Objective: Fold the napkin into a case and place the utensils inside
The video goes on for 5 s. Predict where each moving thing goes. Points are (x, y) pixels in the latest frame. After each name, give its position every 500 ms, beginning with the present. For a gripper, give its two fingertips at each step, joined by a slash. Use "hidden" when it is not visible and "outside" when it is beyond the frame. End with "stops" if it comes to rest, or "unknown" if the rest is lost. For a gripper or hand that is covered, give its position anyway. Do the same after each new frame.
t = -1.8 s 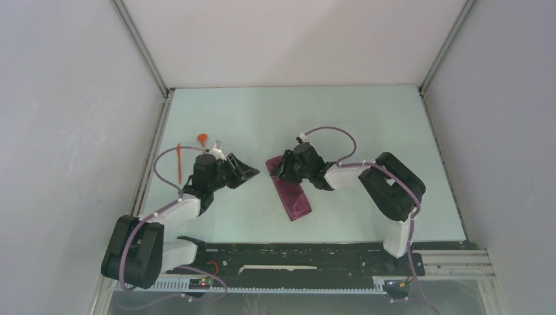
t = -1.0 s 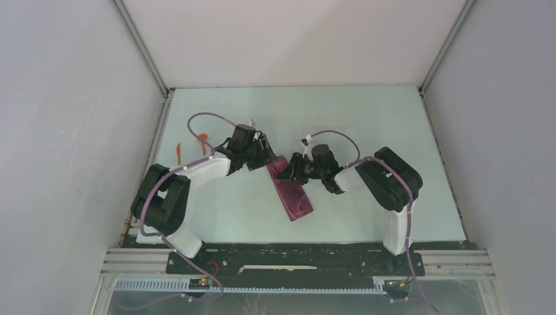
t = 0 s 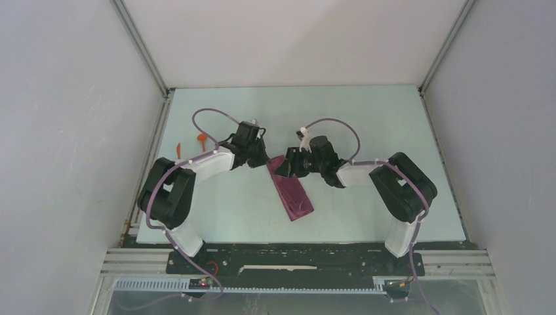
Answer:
robot's left gripper: (270, 162)/(270, 162) (268, 161)/(268, 161) (268, 160)/(268, 160) (268, 159)/(268, 159) (268, 159)/(268, 159) (255, 161)/(267, 156) (264, 169)/(268, 168) (269, 166)/(271, 166) stops
robot's right gripper: (275, 173)/(284, 172) (264, 166)/(273, 161) (269, 169)/(275, 165) (271, 168)/(274, 166) (272, 167)/(272, 167) stops

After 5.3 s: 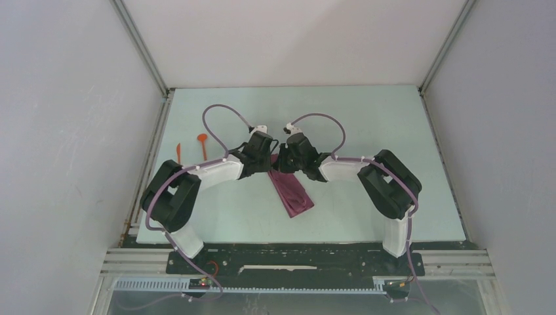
maroon folded napkin: (289, 186) (291, 187) (289, 186) (287, 185) (286, 183) (284, 181) (282, 180) (277, 180) stops
robot's left gripper: (267, 165)/(267, 165) (266, 165)/(266, 165) (266, 164)/(266, 164) (265, 164)/(265, 164) (266, 163)/(266, 163) (264, 164)/(264, 164) (261, 165)/(261, 165) (252, 164)/(260, 162) (243, 173)/(248, 168) (242, 173)/(245, 169) (240, 174)/(243, 170)
robot's right gripper: (273, 167)/(273, 167) (275, 171)/(275, 171) (272, 173)/(272, 173) (273, 169)/(273, 169) (271, 167)/(271, 167) (266, 164)/(266, 164) (262, 163)/(262, 163) (257, 167)/(257, 167) (252, 169)/(257, 169) (251, 166)/(257, 167) (254, 162)/(258, 166)

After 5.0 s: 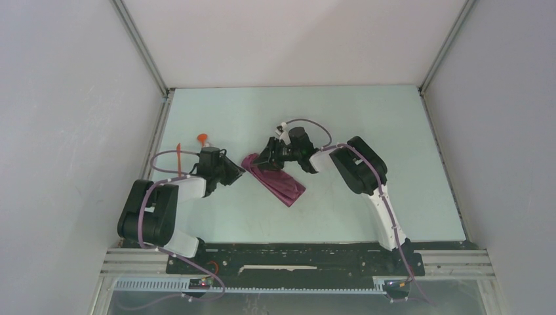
robot's right gripper: (253, 162)/(258, 167) (257, 162)/(259, 165) (256, 159)/(259, 165) (258, 161)/(258, 162) (255, 166)/(255, 166) (248, 168)/(249, 167) (244, 172)/(247, 170) (253, 161)/(253, 162) (244, 172)/(244, 172) (239, 169)/(239, 169) (239, 169)/(239, 169)

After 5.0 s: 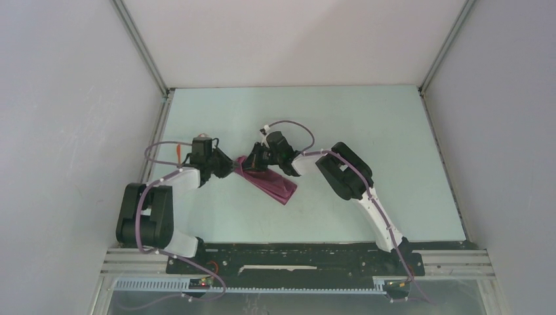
robot's right gripper: (239, 169)/(239, 169) (242, 169)/(242, 169) (249, 166)/(249, 166) (254, 175)/(254, 175) (247, 178)/(247, 178) (247, 178)/(247, 178) (251, 178)/(260, 176) (263, 190)/(272, 176) (269, 196)/(273, 184) (269, 194)/(273, 184) (273, 187)/(273, 187)

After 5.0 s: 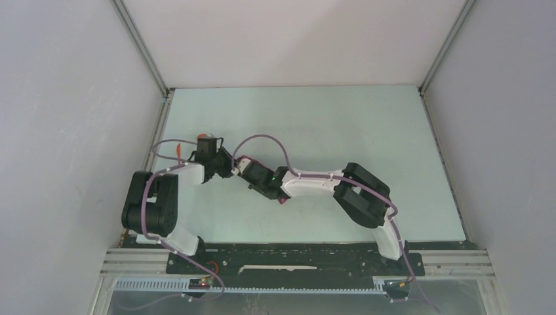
maroon folded napkin: (265, 181) (262, 185) (272, 183) (283, 180) (281, 180) (280, 180) (280, 180) (281, 180) (282, 181) (290, 191) (286, 193)
robot's left gripper: (241, 168)/(243, 166) (216, 146)/(223, 141) (228, 155)/(235, 150) (270, 160)/(273, 157) (273, 157)/(275, 155) (266, 151)/(273, 145) (265, 156)/(273, 150) (249, 149)/(262, 141) (253, 164)/(258, 161) (258, 201)/(260, 198) (241, 197)/(251, 189)
robot's right gripper: (273, 187)/(273, 187) (266, 189)/(266, 189) (280, 189)/(280, 189) (301, 171)/(312, 172) (287, 203)/(295, 205) (280, 189)/(288, 190) (285, 203)/(297, 204) (288, 201)/(302, 199) (302, 201)/(316, 201) (316, 203)/(330, 208) (315, 196)/(323, 206)

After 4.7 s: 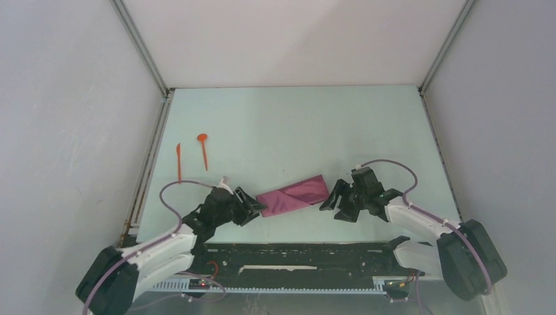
maroon folded napkin: (294, 196) (282, 191) (260, 196) (245, 203) (246, 201) (246, 198) (244, 194) stops
orange spoon: (203, 149) (203, 149) (203, 149) (203, 149) (203, 149) (203, 149) (203, 149) (203, 149) (203, 149) (206, 147) (222, 136)
robot's left gripper: (258, 212)/(265, 205) (230, 187)/(241, 180) (216, 185)/(229, 180) (226, 183)/(240, 177) (237, 175)/(243, 170) (242, 172)/(246, 168) (228, 157)/(241, 146) (193, 142)/(207, 135) (197, 140)/(207, 138) (205, 142)/(207, 141) (218, 141)/(218, 141)
robot's right gripper: (321, 209)/(333, 217) (312, 189)/(319, 197) (265, 180)/(269, 181) (260, 185)/(272, 186) (256, 222)/(265, 222) (254, 221)/(258, 222) (244, 213)/(249, 214) (272, 199)/(282, 197) (292, 202)/(302, 201) (294, 197)/(304, 196) (293, 194)/(304, 193)

